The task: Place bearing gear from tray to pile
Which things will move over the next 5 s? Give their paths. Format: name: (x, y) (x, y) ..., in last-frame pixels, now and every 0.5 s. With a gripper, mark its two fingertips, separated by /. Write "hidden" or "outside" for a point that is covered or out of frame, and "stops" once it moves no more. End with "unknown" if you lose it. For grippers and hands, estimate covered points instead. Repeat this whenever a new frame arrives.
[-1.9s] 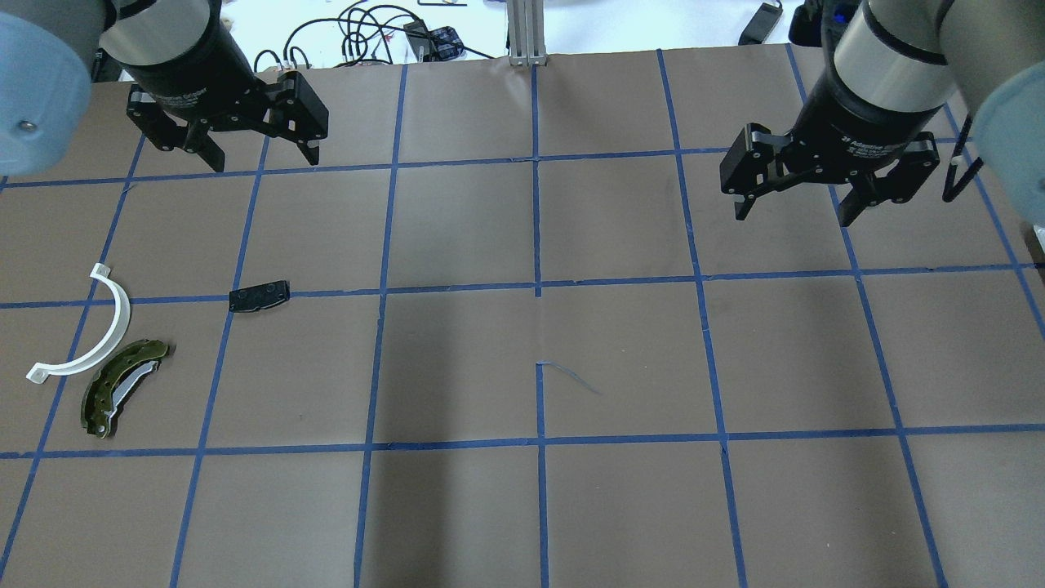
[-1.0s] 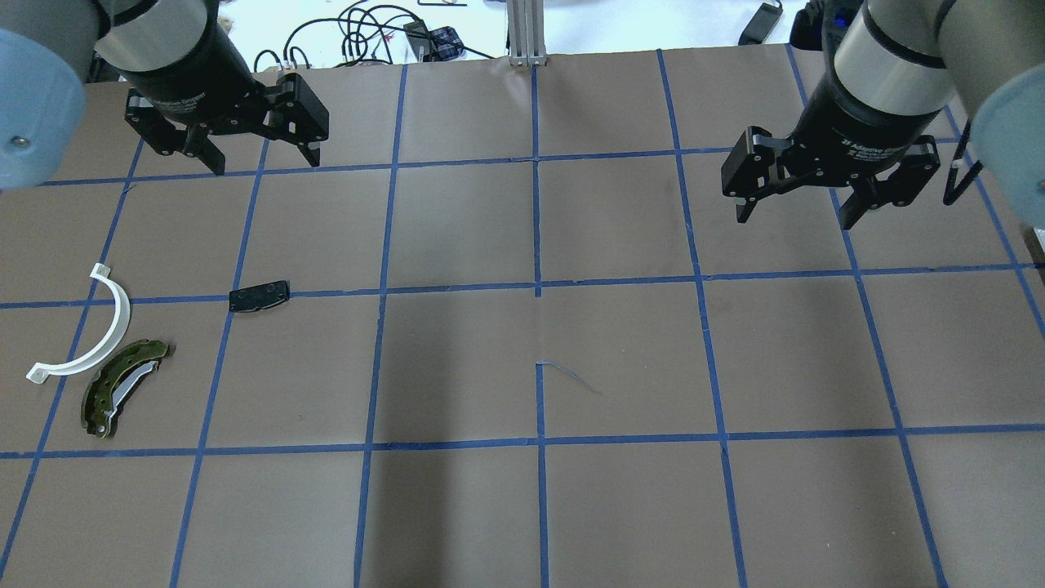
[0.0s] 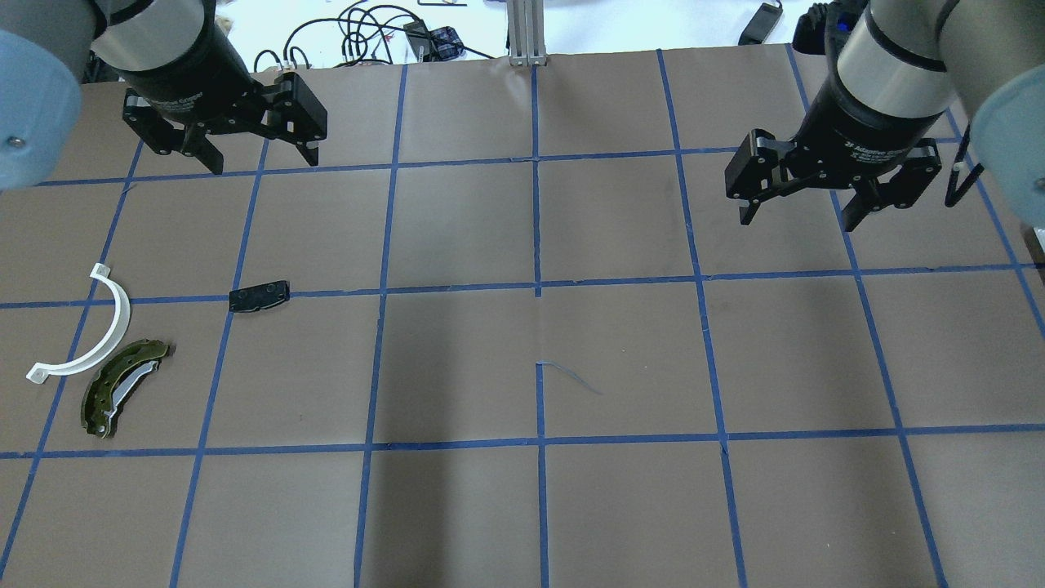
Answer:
robot's right gripper: (755, 217)/(850, 225) (856, 204)/(951, 216) (990, 215)/outside outside outside outside outside outside outside outside outside

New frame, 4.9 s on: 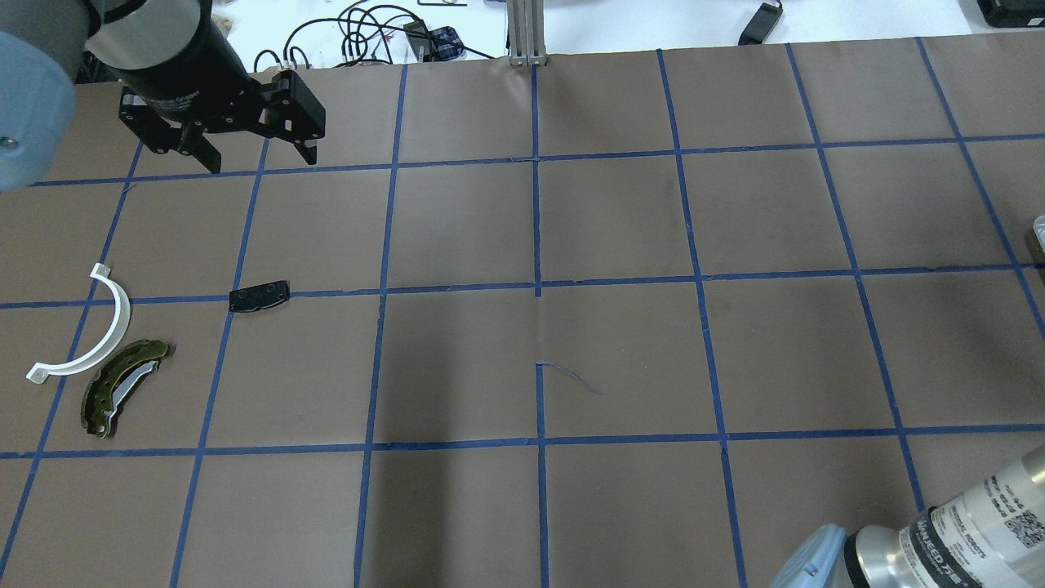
small black bearing gear: hidden hidden hidden (852, 170) (703, 189) (576, 220) (520, 273) (497, 307) (488, 318) stops
robot's left gripper: (223, 166)/(310, 157) (223, 166)/(310, 157) (222, 165)/(310, 156) (224, 166)/(312, 157) (226, 167)/(314, 159) (228, 173)/(314, 165) (237, 195)/(319, 188) (265, 227)/(341, 219) (288, 245)/(354, 238) (341, 291)/(401, 283) (436, 304)/(493, 293)
robot's right gripper: outside outside outside (863, 166)/(881, 169) (690, 176)/(706, 181) (564, 215)/(578, 221) (514, 272)/(528, 276) (490, 310)/(506, 314) (498, 278)/(551, 290) (644, 215)/(708, 220) (817, 205)/(888, 201)

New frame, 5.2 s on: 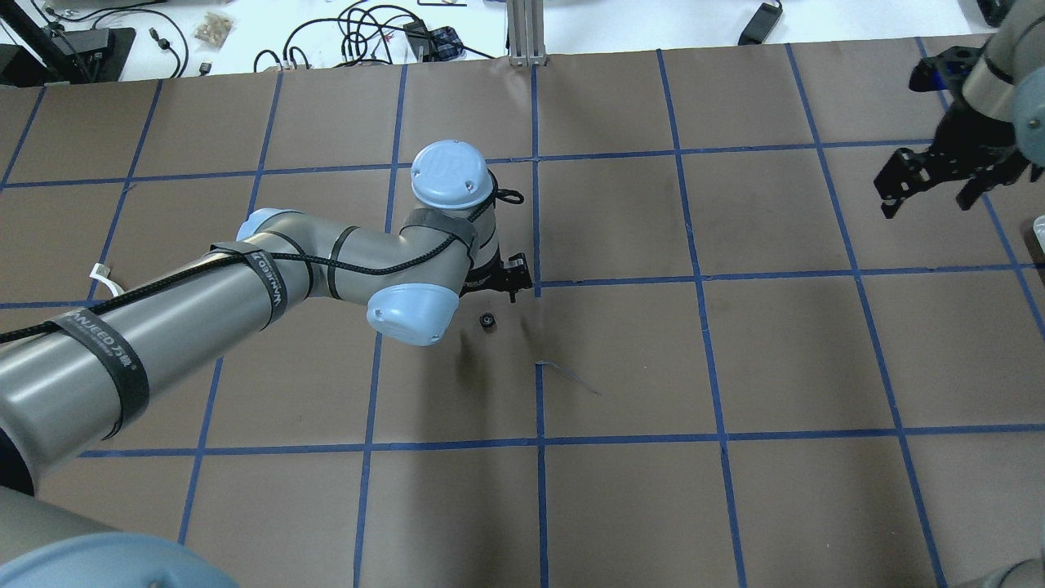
small black bearing gear: (487, 320) (487, 320) (487, 320) (431, 318) (362, 315) (295, 314) (240, 339) (247, 353) stops
robot's left gripper: (453, 308)/(510, 297) (460, 318)/(515, 311) (473, 321)/(503, 316) (472, 297)/(487, 294) (395, 274)/(410, 272) (288, 313)/(304, 314) (234, 339)/(249, 340) (218, 339)/(260, 341) (227, 300)/(287, 301) (256, 260)/(325, 258) (256, 212)/(334, 209)
robot's right gripper: (891, 210)/(963, 203) outside outside outside outside outside outside outside outside outside (875, 228)/(891, 230)

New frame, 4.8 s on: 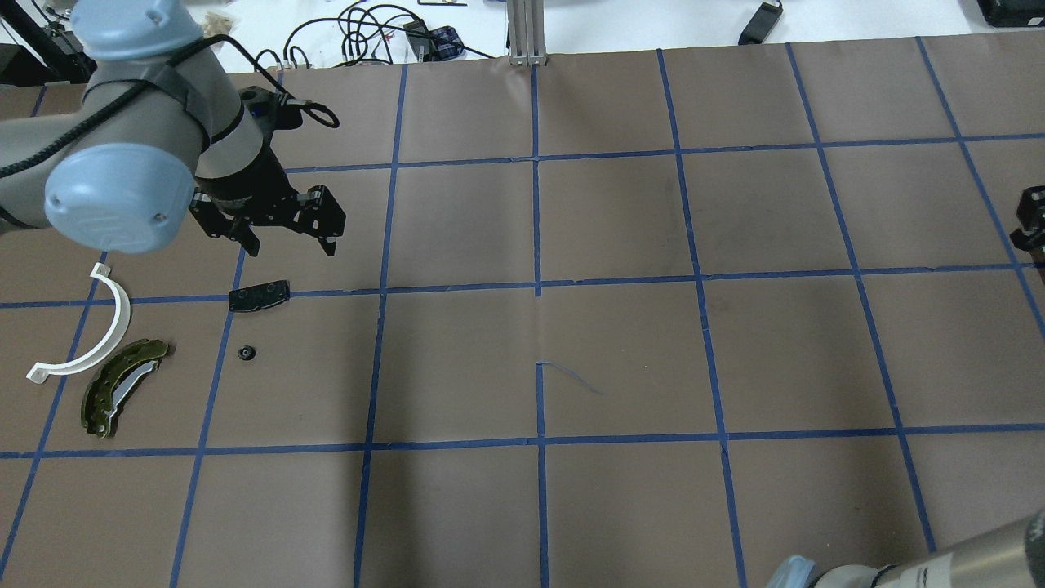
small black bearing gear: (1021, 240) (799, 251) (628, 273) (550, 315) (504, 346) stops
robot's left gripper: (260, 233)/(335, 231) (246, 200)/(329, 197) (231, 198)/(316, 197) (225, 201)/(312, 200) (224, 202)/(312, 201) (235, 213)/(320, 212) (317, 285)/(384, 282) (409, 323)/(470, 318) (457, 340)/(515, 334) (468, 351)/(523, 345) (484, 351)/(512, 348)
robot's right gripper: (962, 231)/(979, 232) (766, 233)/(782, 236) (618, 265)/(633, 270) (531, 312)/(545, 317) (497, 335)/(512, 341) (498, 295)/(542, 312) (603, 239)/(664, 256) (723, 245)/(801, 256) (768, 257)/(858, 267) (748, 242)/(839, 248) (750, 242)/(843, 246)

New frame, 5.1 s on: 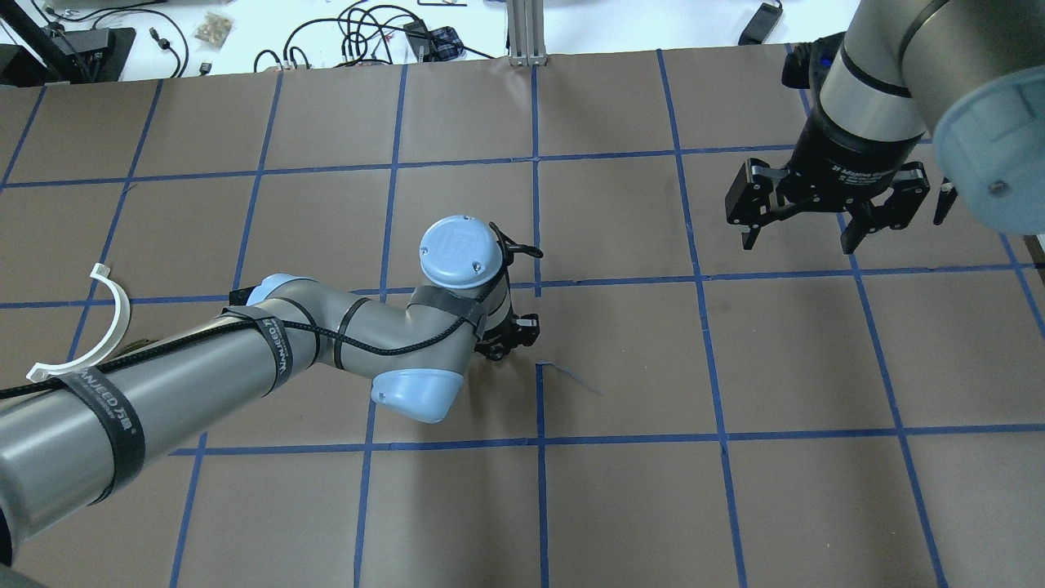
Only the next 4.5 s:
small black bearing gear: (498, 351) (453, 324) (332, 312) (266, 336) (229, 350) stops
robot's left gripper: (486, 350)/(510, 348) (457, 317)/(475, 317) (324, 310)/(342, 311) (221, 332)/(239, 334) (207, 344)/(236, 347) (178, 297)/(237, 302) (201, 235)/(276, 238) (241, 210)/(326, 211) (245, 165)/(332, 166) (248, 186)/(334, 184)

